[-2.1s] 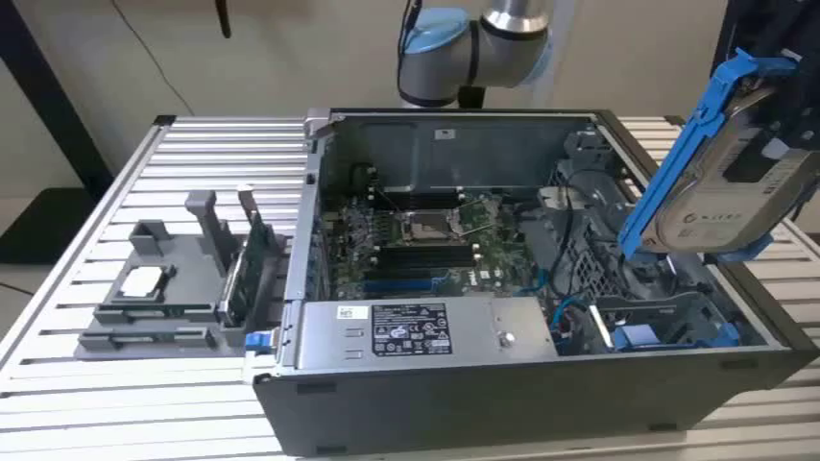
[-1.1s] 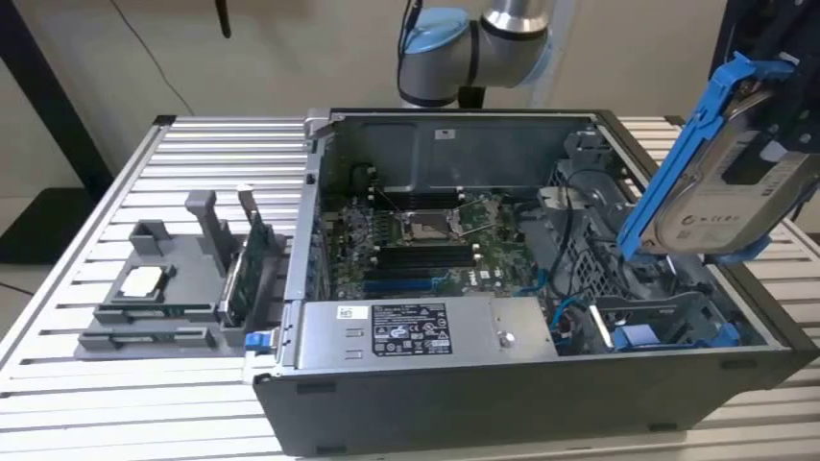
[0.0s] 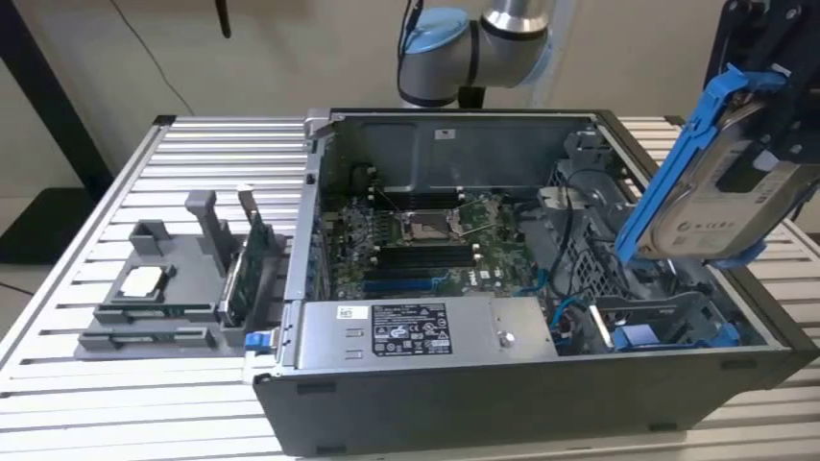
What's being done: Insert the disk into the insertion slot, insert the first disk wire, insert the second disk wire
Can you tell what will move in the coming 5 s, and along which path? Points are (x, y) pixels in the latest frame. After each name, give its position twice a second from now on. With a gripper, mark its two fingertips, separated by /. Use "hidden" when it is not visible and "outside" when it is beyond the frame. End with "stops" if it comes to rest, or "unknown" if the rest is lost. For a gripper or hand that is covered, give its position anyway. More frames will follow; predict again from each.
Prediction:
hard disk in blue caddy: (730, 177) (729, 181) (727, 186) (725, 191) (722, 196) (720, 200) (717, 204) (715, 209) (713, 213) (711, 218) (708, 223)
gripper: (710, 167)/(730, 187) (707, 172)/(727, 192) (706, 176)/(726, 196) (704, 180)/(724, 200) (702, 184)/(721, 204) (700, 189)/(719, 209) (699, 193)/(718, 213) (697, 197)/(715, 218) (693, 202)/(711, 223) (690, 207)/(708, 227) (687, 211)/(705, 231)

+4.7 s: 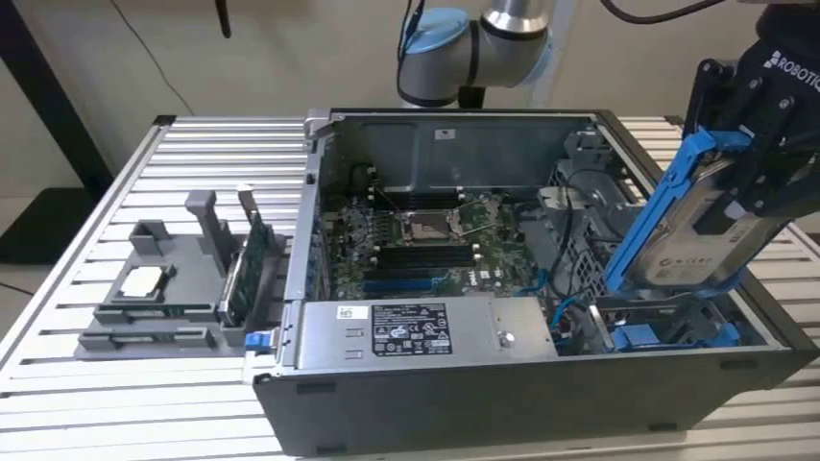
hard disk in blue caddy: (710, 220) (707, 225) (705, 229) (703, 232) (702, 235) (700, 238) (698, 241) (697, 245) (698, 248) (698, 252) (696, 257)
gripper: (689, 209)/(706, 229) (686, 213)/(704, 233) (684, 216)/(701, 237) (682, 219)/(699, 240) (680, 222)/(697, 242) (678, 225)/(695, 245) (676, 229)/(692, 249) (675, 233)/(691, 253) (676, 235)/(692, 255) (678, 239)/(693, 259) (676, 243)/(692, 263)

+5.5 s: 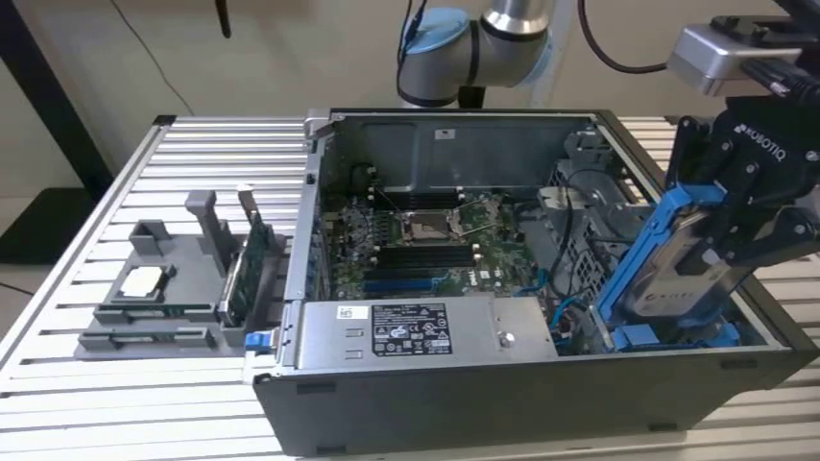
hard disk in blue caddy: (694, 261) (692, 267) (689, 272) (677, 291) (646, 339) stops
gripper: (672, 249)/(688, 269) (668, 256)/(682, 276) (664, 261)/(678, 282) (664, 262)/(678, 282) (663, 260)/(680, 284) (662, 258)/(681, 285) (663, 256)/(683, 283) (666, 252)/(686, 280) (669, 248)/(689, 276) (672, 243)/(693, 271) (672, 241)/(693, 268)

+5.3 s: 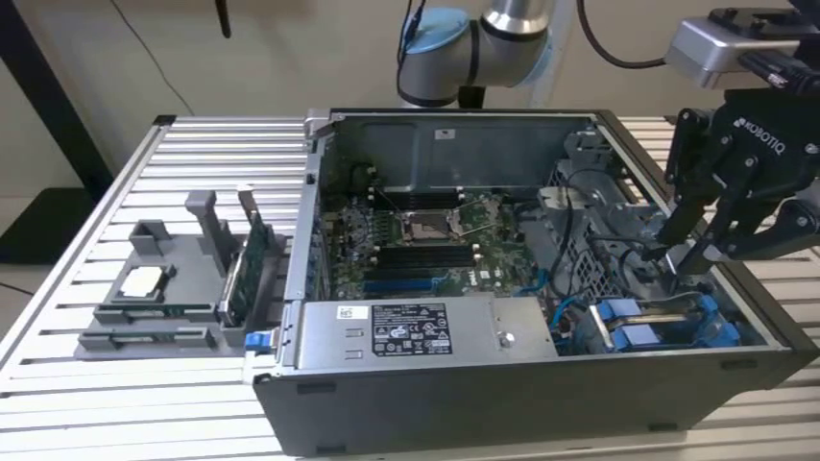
gripper: (670, 241)/(690, 268) (666, 239)/(686, 266) (665, 239)/(685, 266) (665, 238)/(684, 265) (664, 238)/(683, 265) (662, 238)/(682, 265) (661, 239)/(680, 266) (658, 240)/(677, 267) (654, 236)/(672, 263) stops

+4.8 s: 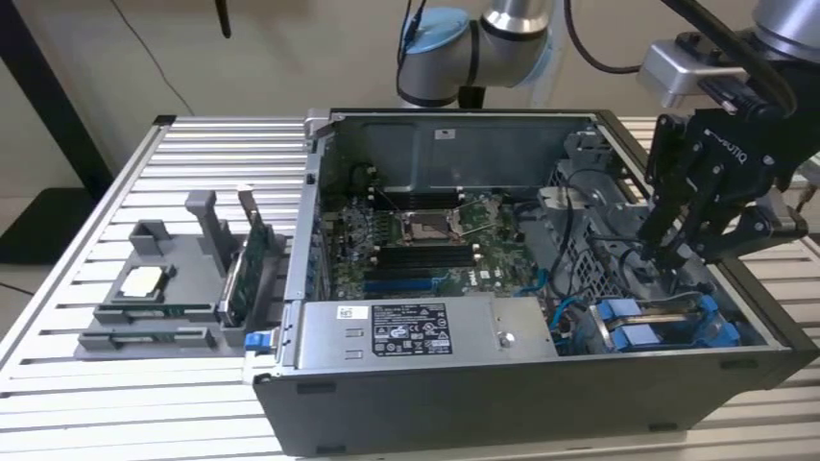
gripper: (649, 237)/(667, 263) (649, 239)/(664, 261) (649, 241)/(662, 259) (647, 240)/(659, 259) (650, 245)/(656, 255) (650, 246)/(656, 255) (650, 248)/(656, 256) (649, 249)/(654, 257) (648, 251)/(653, 259) stops

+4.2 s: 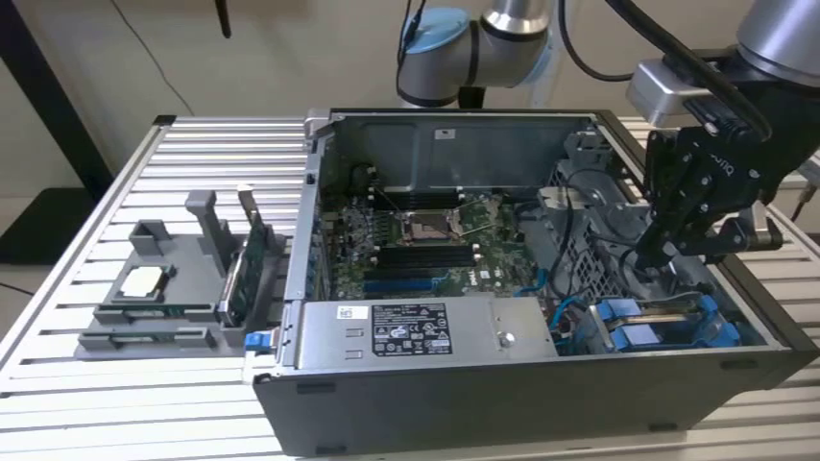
gripper: (648, 252)/(653, 260) (647, 255)/(652, 263) (651, 257)/(656, 265) (657, 259)/(662, 267) (663, 261)/(668, 269) (668, 263)/(673, 271) (673, 267)/(678, 275) (678, 273)/(684, 281) (681, 279)/(686, 287) stops

